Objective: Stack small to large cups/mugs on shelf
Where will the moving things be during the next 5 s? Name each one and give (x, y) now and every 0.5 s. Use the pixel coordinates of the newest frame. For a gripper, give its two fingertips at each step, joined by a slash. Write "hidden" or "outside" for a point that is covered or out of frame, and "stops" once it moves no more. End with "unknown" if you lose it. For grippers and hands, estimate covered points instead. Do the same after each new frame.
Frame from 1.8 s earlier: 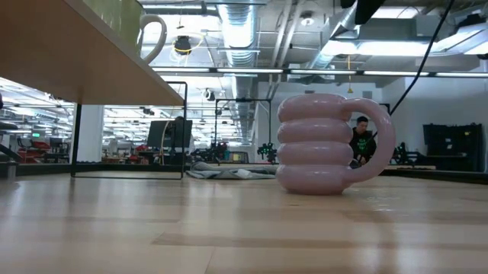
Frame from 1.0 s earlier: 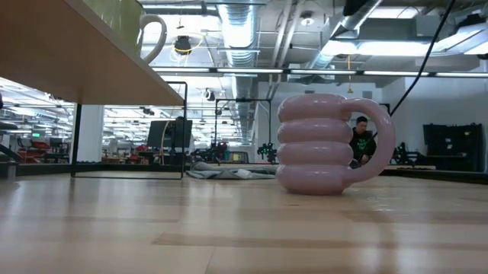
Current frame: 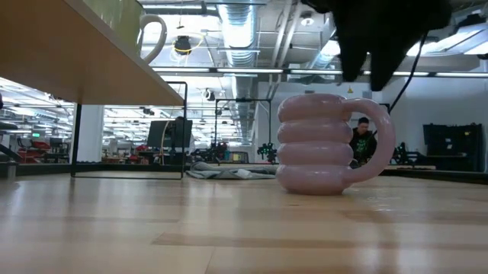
pink ribbed mug: (332, 145) (332, 145) (332, 145) (332, 145) (332, 145) (329, 144) (327, 144) (323, 127) (282, 78) (248, 27) (206, 7)
black robot gripper: (349, 81)/(377, 91) (353, 86)/(380, 92) (354, 91)/(380, 94) (357, 123)/(384, 123) (357, 133)/(380, 131) (359, 133)/(369, 131) (359, 133)/(366, 131) (356, 110)/(363, 110) (313, 67)/(318, 67) (282, 14)/(288, 15) outside

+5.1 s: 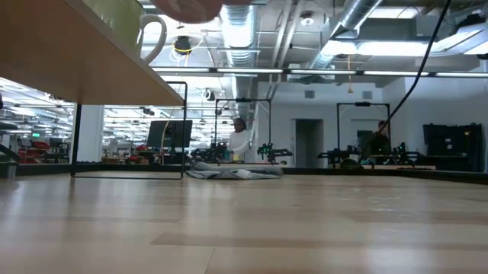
pink ribbed mug: (197, 5) (168, 2) hidden hidden (118, 8) (116, 7) (112, 4) (111, 7) stops

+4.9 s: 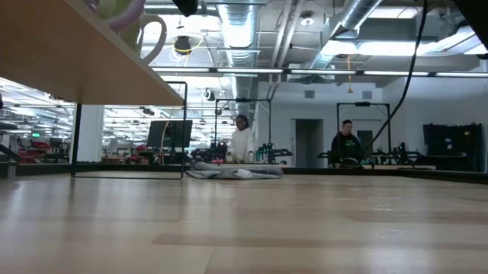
black robot gripper: outside outside outside outside outside outside (131, 17)/(138, 23) (192, 58)/(197, 61) (244, 69)/(248, 65) outside outside

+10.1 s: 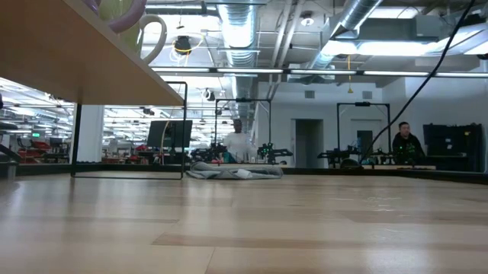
gray mug: hidden hidden hidden hidden (470, 145) (396, 98) (313, 46) (261, 23) (214, 8) (184, 5) (171, 5)
black robot gripper: outside outside outside outside outside outside (353, 62)/(360, 58) (300, 34)/(308, 33) (268, 10)/(276, 8) outside outside

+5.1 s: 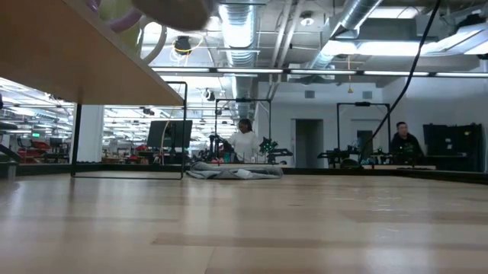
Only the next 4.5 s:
gray mug: (174, 6) (192, 17) (235, 33) (238, 53) (242, 72) (242, 90) (227, 99) (212, 109) (203, 127) (191, 132)
black robot gripper: outside (263, 11)/(271, 9) (290, 35)/(297, 32) (281, 55)/(287, 52) (273, 74)/(278, 72) (263, 92)/(267, 90) (247, 106)/(251, 103) (231, 119)/(235, 116) (222, 135)/(226, 133) (211, 140)/(215, 138)

